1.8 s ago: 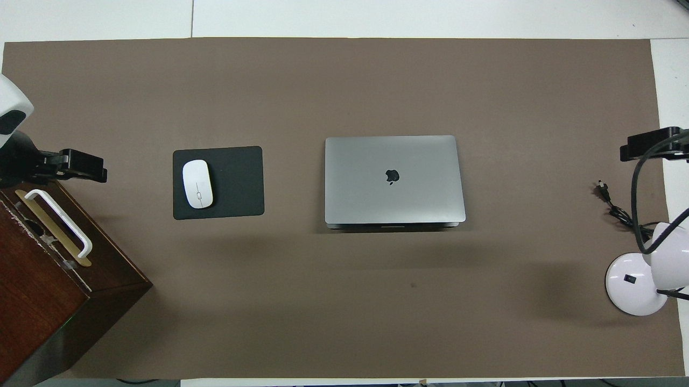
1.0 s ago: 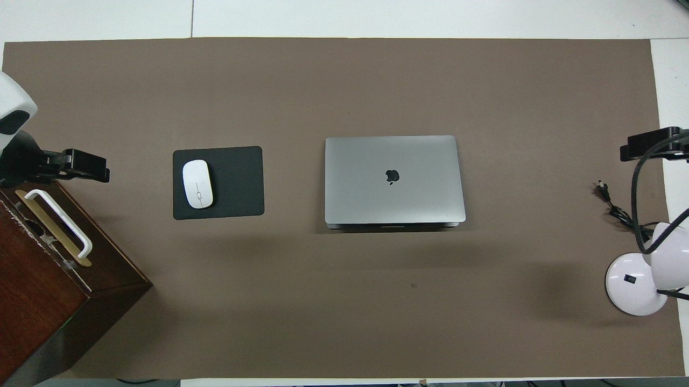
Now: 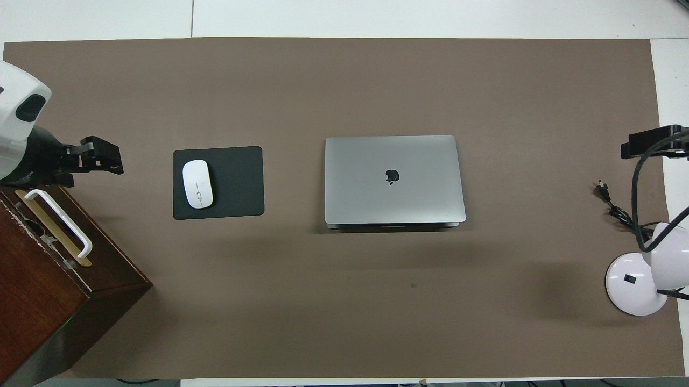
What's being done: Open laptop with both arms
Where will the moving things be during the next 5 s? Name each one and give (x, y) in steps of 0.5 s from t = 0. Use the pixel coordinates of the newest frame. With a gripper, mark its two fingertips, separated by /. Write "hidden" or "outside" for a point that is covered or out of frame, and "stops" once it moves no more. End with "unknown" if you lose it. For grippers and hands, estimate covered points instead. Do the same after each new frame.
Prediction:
robot's left gripper: (117, 167)/(69, 180) (118, 168)/(94, 185) (171, 183)/(161, 196) (202, 215)/(202, 215) (251, 220)/(251, 221) (268, 205)/(268, 205) (287, 207)/(287, 207) (301, 218)/(301, 218) (309, 223)/(310, 223) (319, 220)/(320, 220) (324, 216)/(325, 216)
robot's right gripper: outside/(628, 151) outside/(628, 151) outside/(628, 145) (667, 136)/(609, 134) (638, 135)/(585, 131) (614, 133)/(567, 124) (527, 146)/(494, 129) (463, 169)/(441, 146) (421, 196)/(408, 167) (412, 212)/(405, 181) (413, 215)/(404, 184)

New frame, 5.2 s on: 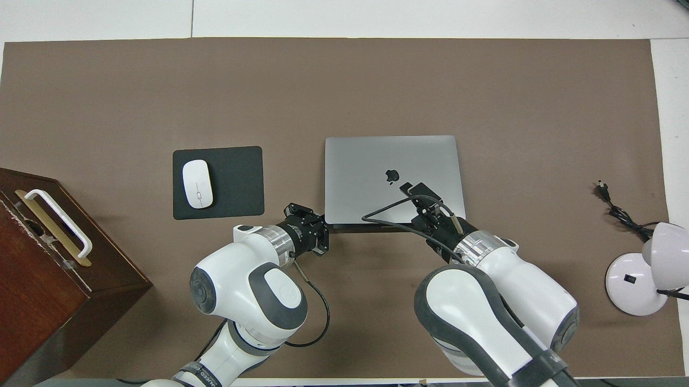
robot's right gripper: (413, 216)/(403, 186) (420, 220)/(411, 191) (422, 224)/(415, 195) (418, 231)/(409, 202) (416, 232)/(406, 204) (411, 226)/(402, 197) (409, 222)/(400, 193) (406, 214)/(395, 186) (406, 200)/(396, 171) (418, 168)/(410, 138) (420, 147)/(415, 115)

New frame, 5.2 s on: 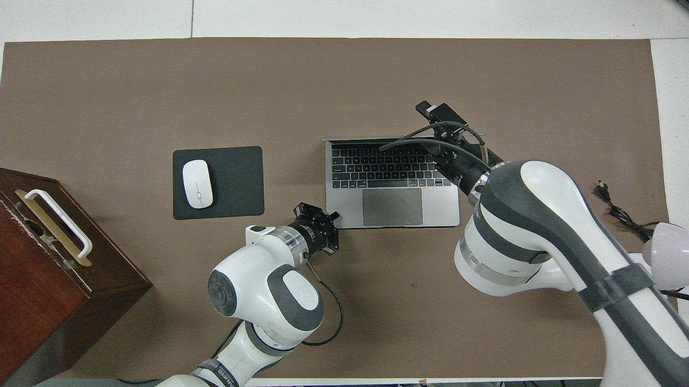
silver laptop: (393, 182) (394, 174) (395, 169) stops
robot's left gripper: (334, 214)/(335, 214) (334, 214)/(335, 214) (336, 212)/(336, 212) (339, 204)/(339, 204) (326, 188)/(326, 188) (272, 154)/(272, 155) (210, 129)/(211, 129) (158, 96)/(158, 96) (139, 85)/(139, 85) (109, 104)/(109, 105) (94, 149)/(93, 149)
robot's right gripper: (423, 139)/(419, 106) (433, 121)/(432, 86) (435, 111)/(435, 75) (435, 103)/(434, 68) (428, 101)/(426, 65) (391, 106)/(391, 66) (393, 89)/(389, 46) (413, 40)/(394, 3) (468, 27)/(434, 9) (520, 58)/(475, 64) (598, 118)/(546, 126)

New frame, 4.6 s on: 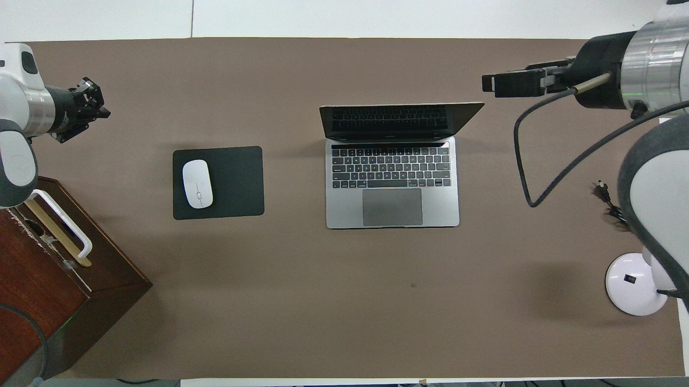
robot's left gripper: (102, 113)/(102, 114) (90, 161)/(89, 162) (79, 200)/(77, 201) (97, 186)/(57, 206) (107, 175)/(59, 198) (117, 171)/(68, 192) (106, 165)/(52, 177) (95, 152)/(38, 163) (118, 156)/(60, 158) (104, 147)/(47, 149) (102, 151)/(46, 156)
robot's right gripper: (535, 71)/(488, 80) (614, 134)/(558, 138) (645, 181)/(583, 174) (670, 176)/(608, 170) (670, 169)/(608, 163) (676, 169)/(614, 162) (675, 159)/(613, 152) stops

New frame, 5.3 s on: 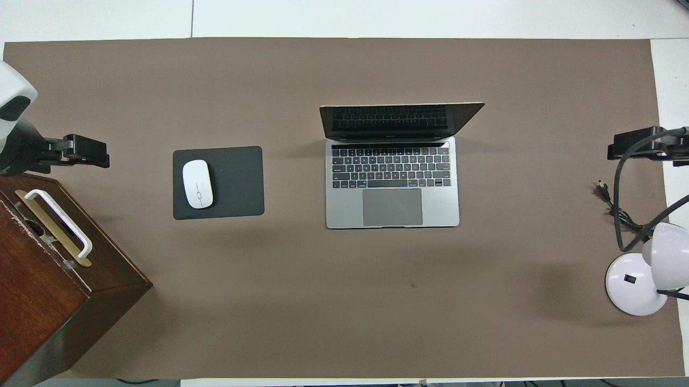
robot's left gripper: (103, 162)/(47, 168) (102, 173)/(46, 179) (100, 173)/(44, 179) (101, 175)/(44, 181) (100, 176)/(43, 181) (99, 175)/(42, 180) stops

